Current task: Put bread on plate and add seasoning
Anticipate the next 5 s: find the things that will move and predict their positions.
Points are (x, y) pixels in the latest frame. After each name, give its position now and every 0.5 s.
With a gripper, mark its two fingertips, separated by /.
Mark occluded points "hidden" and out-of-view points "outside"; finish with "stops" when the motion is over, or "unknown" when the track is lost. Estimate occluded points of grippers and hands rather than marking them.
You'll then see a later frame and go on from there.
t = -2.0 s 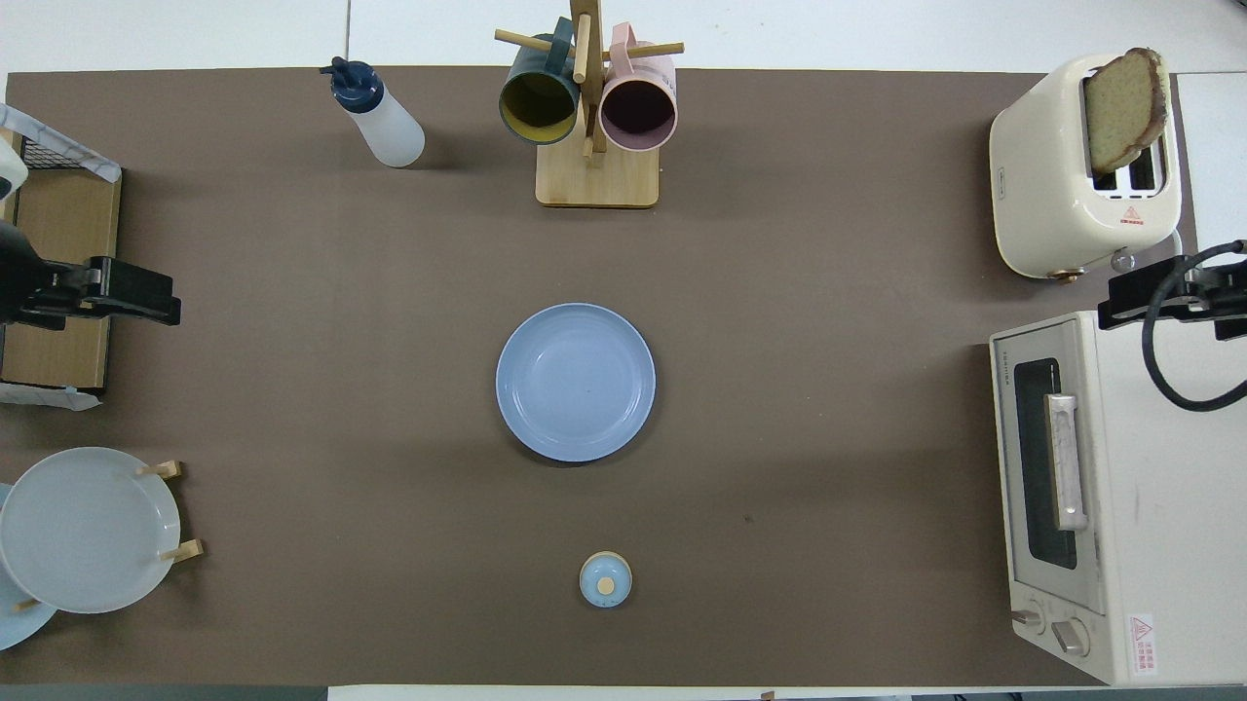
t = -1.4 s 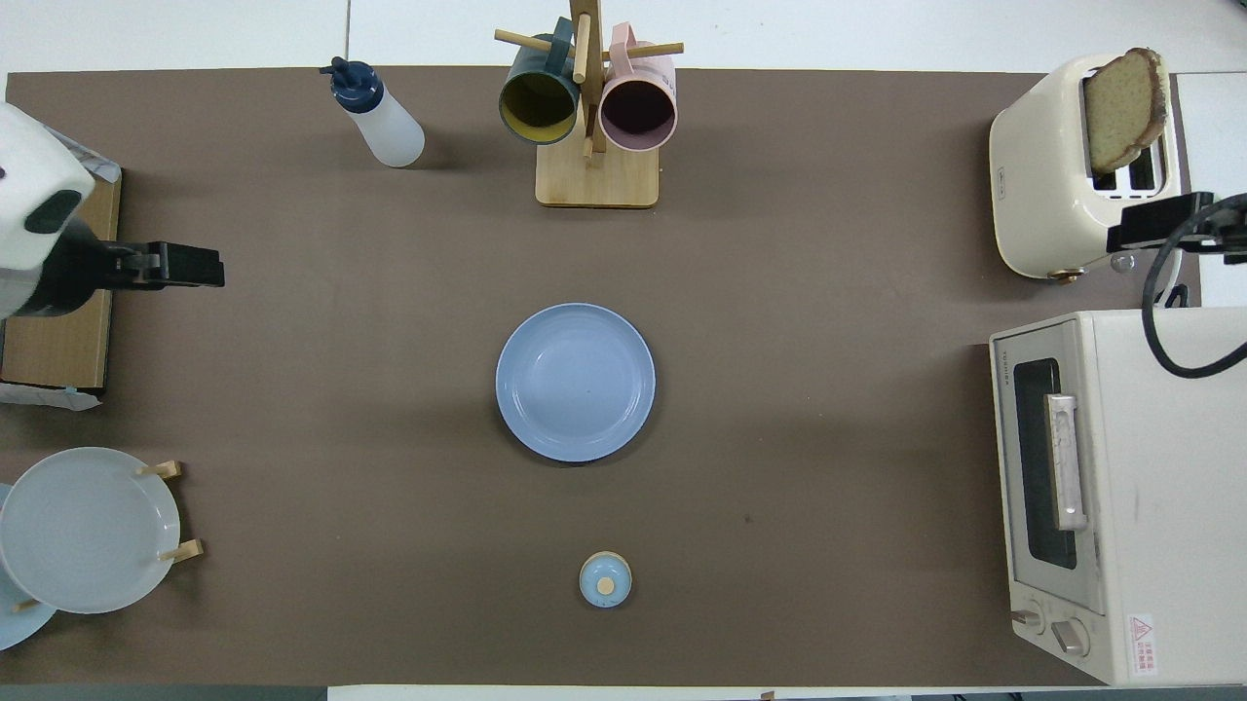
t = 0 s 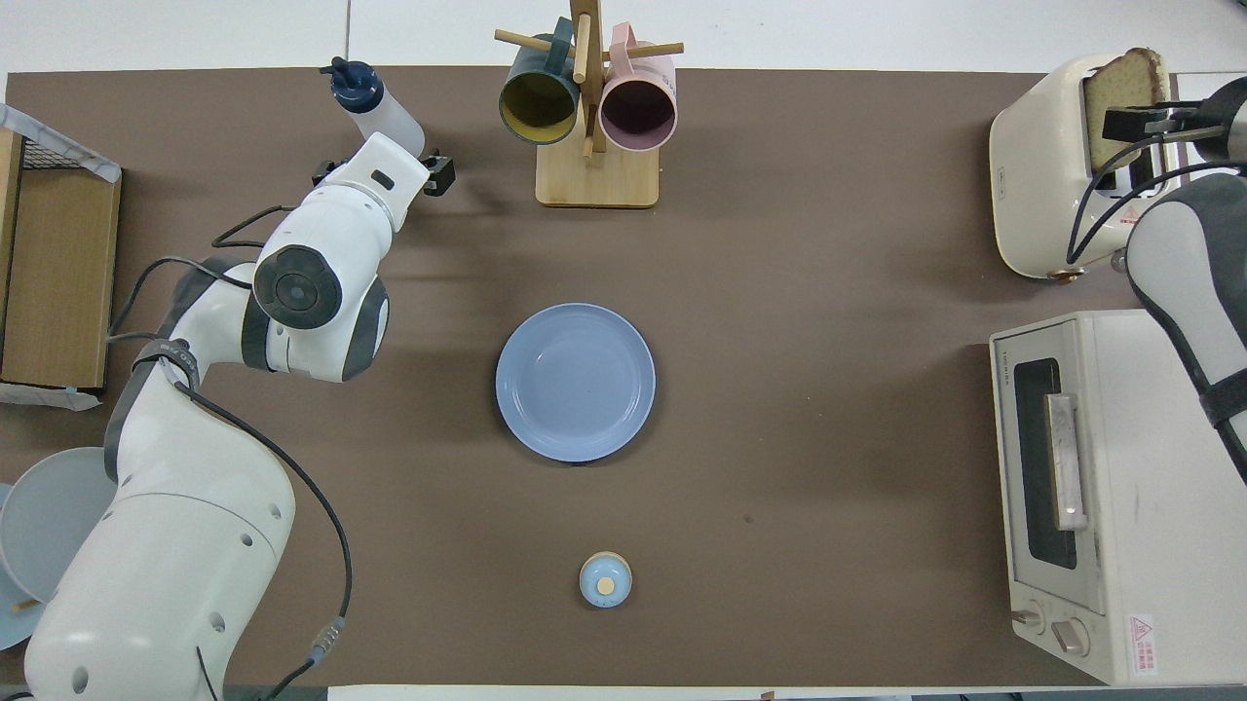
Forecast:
slice of bread: (1124, 113) (1126, 107) (1080, 128) (770, 209) (589, 291) (560, 343) (570, 367) (578, 376) (595, 378) stops
squeeze bottle with blue cap: (380, 119) (380, 119) (372, 115) (376, 111) (372, 107) (348, 101) (297, 109) (266, 160) (327, 354) (376, 414) (384, 417)
robot's left gripper: (433, 152)/(364, 155) (419, 128)/(350, 132) (395, 118)/(326, 126) (410, 108)/(343, 117) (397, 99)/(357, 105) (380, 99)/(346, 103) (314, 107)/(275, 95) (274, 233)/(244, 200) (339, 393)/(324, 352) (375, 448)/(365, 406) (388, 449)/(378, 407)
robot's right gripper: (1203, 105)/(1114, 113) (1173, 81)/(1152, 84) (1130, 89)/(1121, 92) (780, 175)/(773, 177) (582, 269)/(575, 269) (563, 327)/(557, 328) (588, 356)/(582, 356) (628, 365)/(594, 363) (678, 331)/(603, 319) (671, 315)/(589, 305) (570, 359)/(479, 348)

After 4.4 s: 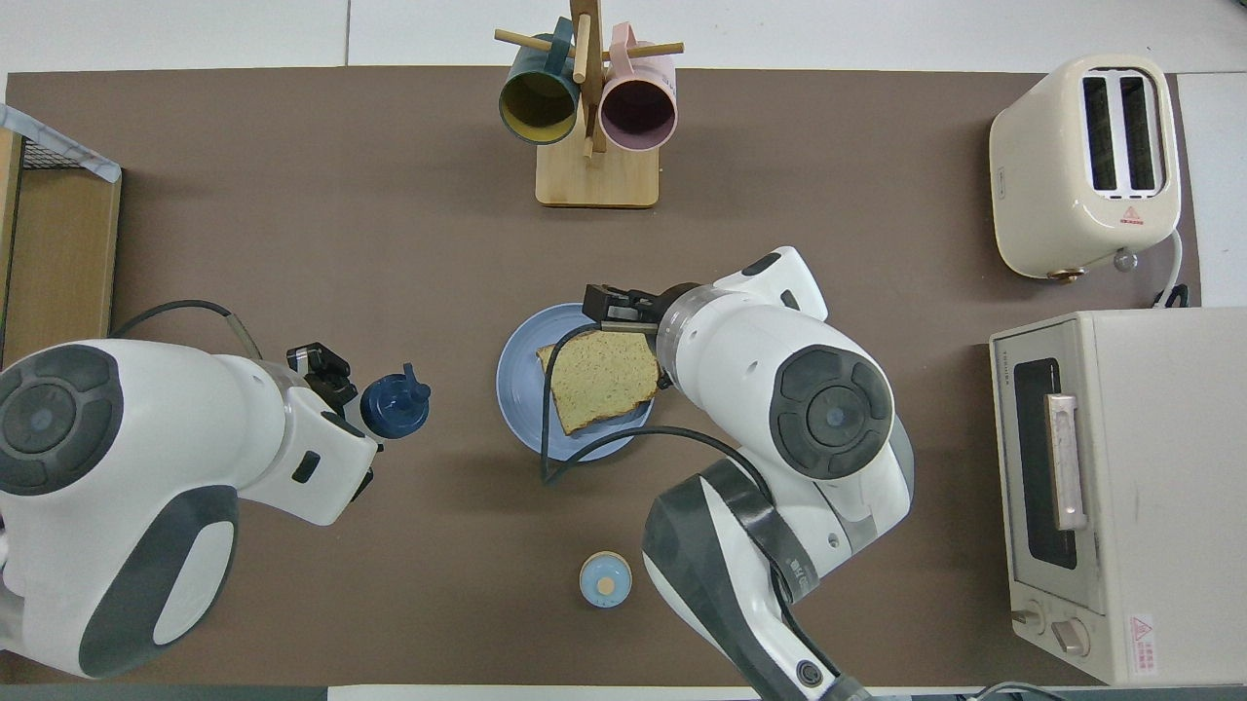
robot's right gripper: (682, 309)/(602, 296) (607, 344)/(515, 333) (474, 408)/(398, 404) (463, 398)/(404, 395) (448, 397)/(415, 395) (433, 396)/(429, 396) (433, 382)/(432, 381) (447, 380)/(416, 376) (437, 378)/(431, 377) (420, 359)/(417, 358) (431, 318)/(430, 317)

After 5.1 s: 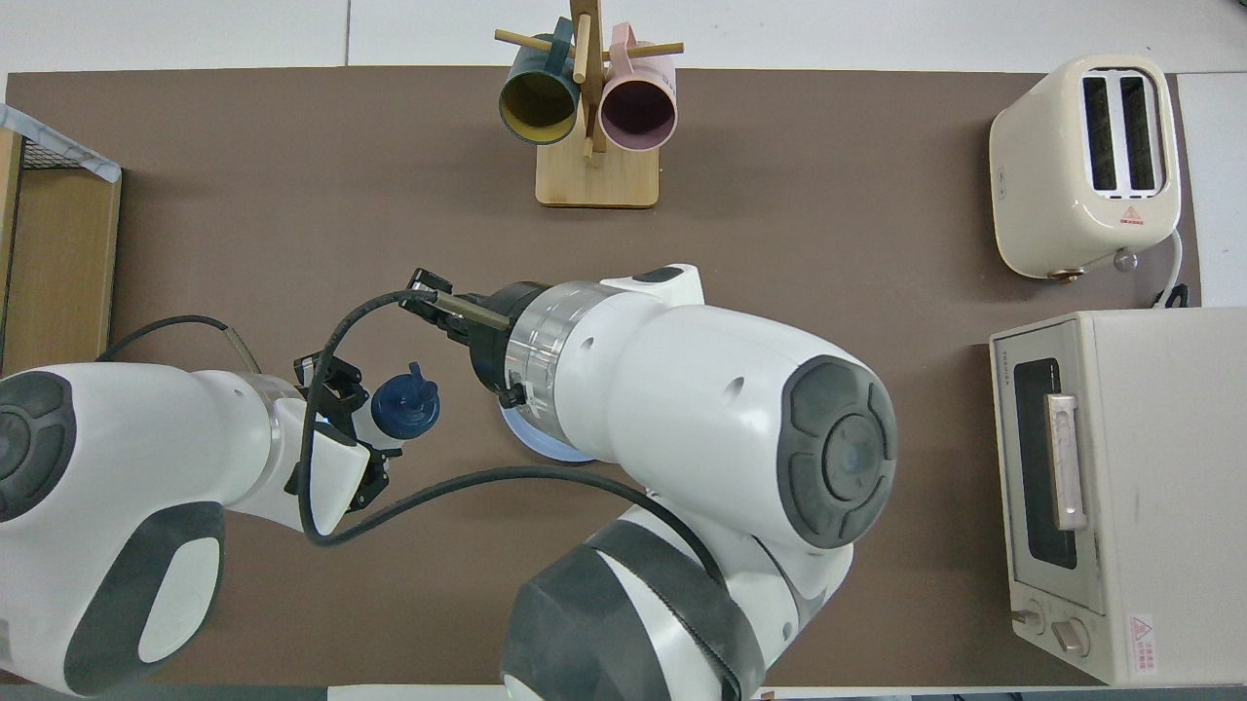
squeeze bottle with blue cap: (386, 415) (387, 416) (388, 417) (388, 417) (388, 416) (385, 412) (382, 410) (389, 422) (389, 425) (380, 412) (405, 389)
robot's left gripper: (390, 446)/(378, 405) (391, 450)/(380, 408) (391, 450)/(380, 408) (391, 450)/(380, 408) (391, 450)/(379, 409) (388, 444)/(376, 402) (388, 446)/(376, 404) (395, 459)/(385, 416) (389, 460)/(378, 419) (358, 439)/(343, 397) (343, 422)/(330, 379)
robot's right gripper: (437, 308)/(435, 307) (447, 327)/(427, 320) (465, 368)/(421, 360) (447, 396)/(405, 390) (439, 390)/(426, 388) (433, 379)/(421, 375) (432, 351)/(421, 345) (444, 327)/(425, 315) (713, 264)/(638, 229) (1067, 279)/(969, 265) (1219, 298)/(1107, 287)

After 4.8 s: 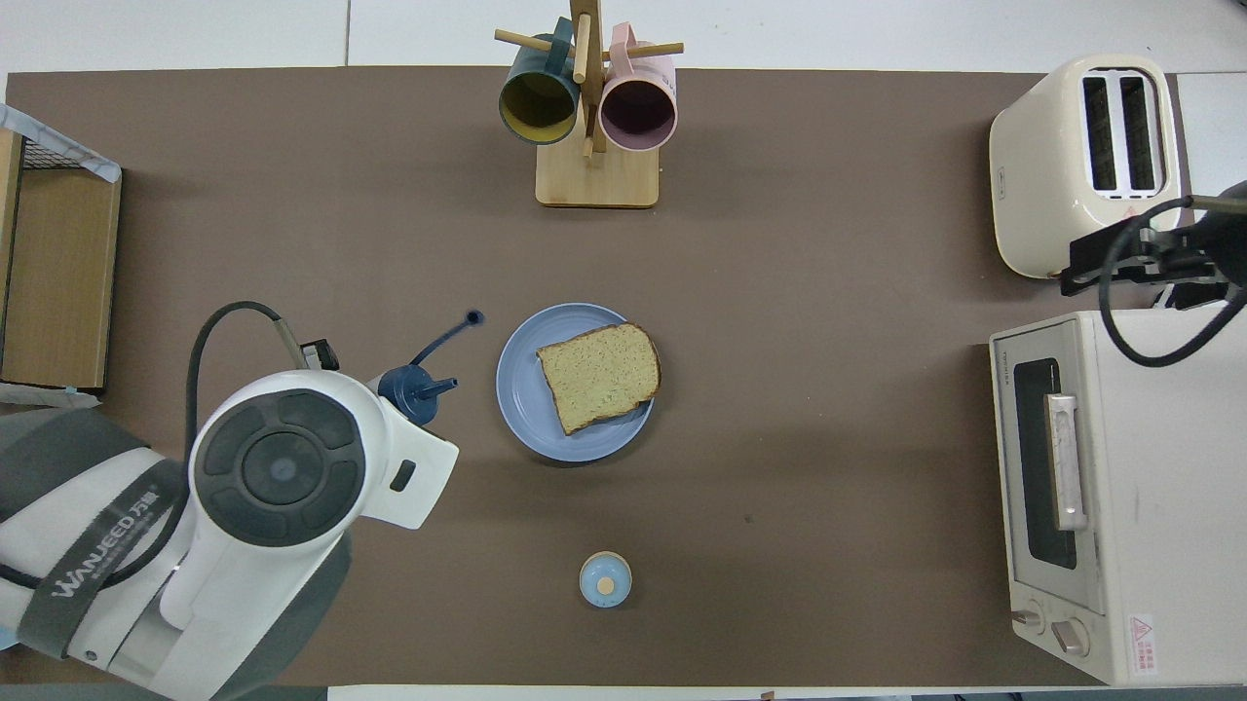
squeeze bottle with blue cap: (382, 405) (431, 371) (429, 366) (424, 362) (441, 359) (475, 366) (456, 340) (496, 366) (480, 356) (485, 356) (486, 336)
robot's left gripper: (349, 434)/(335, 392) (367, 404)/(357, 362) (405, 391)/(402, 352) (395, 374)/(393, 334) (411, 359)/(417, 320) (459, 374)/(470, 336) (420, 338)/(428, 299) (476, 370)/(489, 333) (440, 354)/(451, 316) (430, 345)/(440, 307) (450, 346)/(448, 308)
robot's right gripper: (1179, 295)/(1071, 283) (1224, 308)/(1112, 300) outside/(1139, 306) outside/(1143, 314) stops

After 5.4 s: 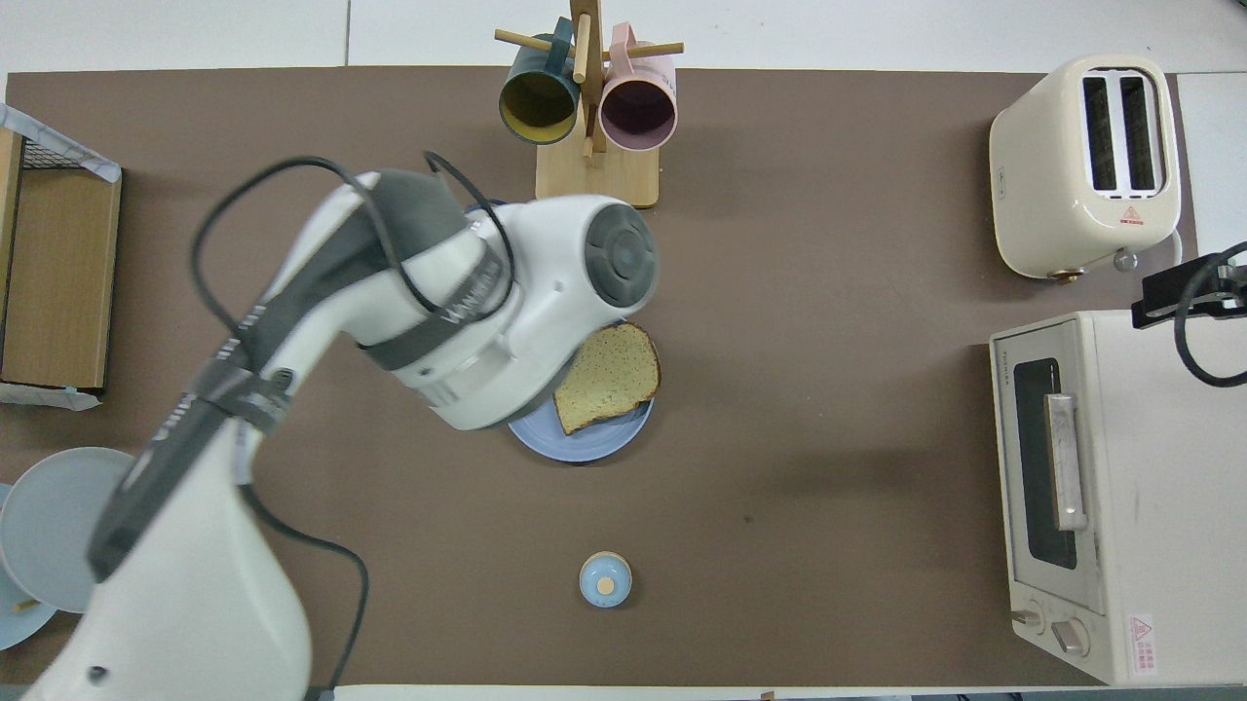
squeeze bottle with blue cap: (473, 238) (417, 174) (395, 137) (408, 127) (417, 138) (417, 144) (414, 144) (407, 145) stops
robot's left gripper: (403, 243)/(372, 213) (405, 158)/(369, 145) (421, 141)/(387, 136) (433, 119)/(400, 114) (442, 135)/(410, 127) (439, 140)/(410, 132) (451, 164)/(387, 146) (418, 179)/(353, 164) (376, 218)/(302, 200) (259, 251)/(162, 233) (68, 329)/outside

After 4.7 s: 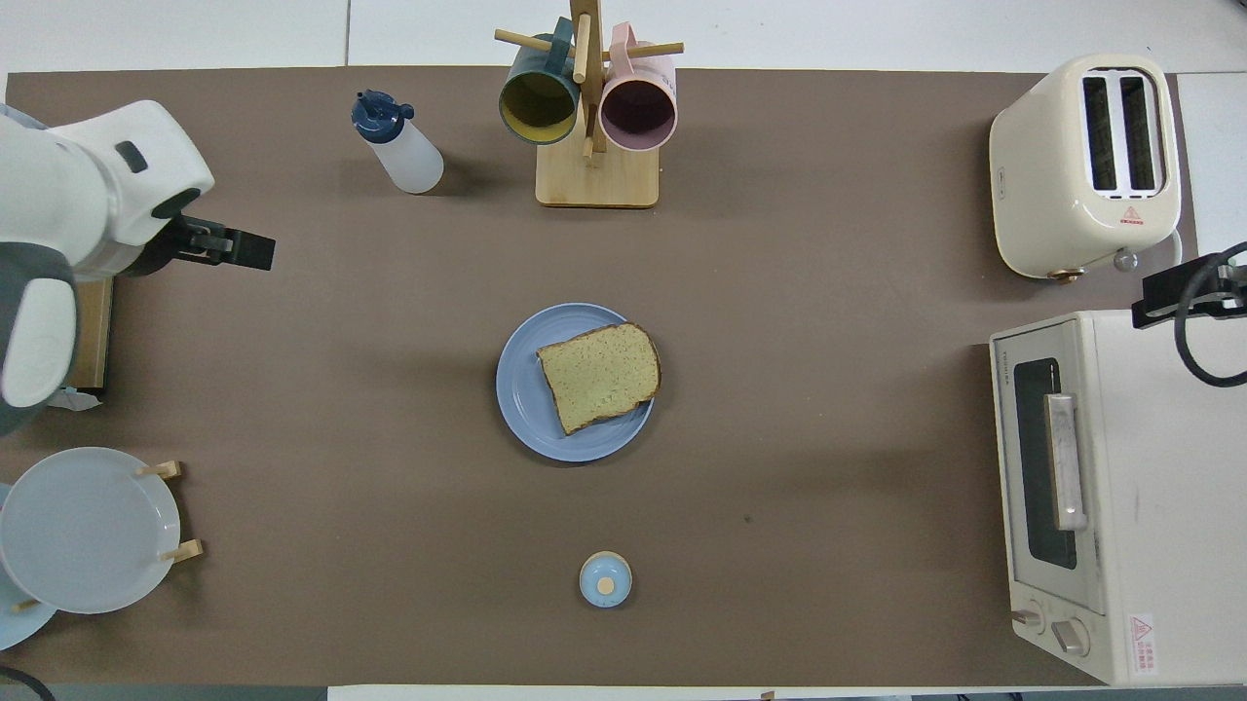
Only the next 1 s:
robot's left gripper: (205, 260)/(98, 244) (29, 354)/outside (103, 315)/(3, 310)

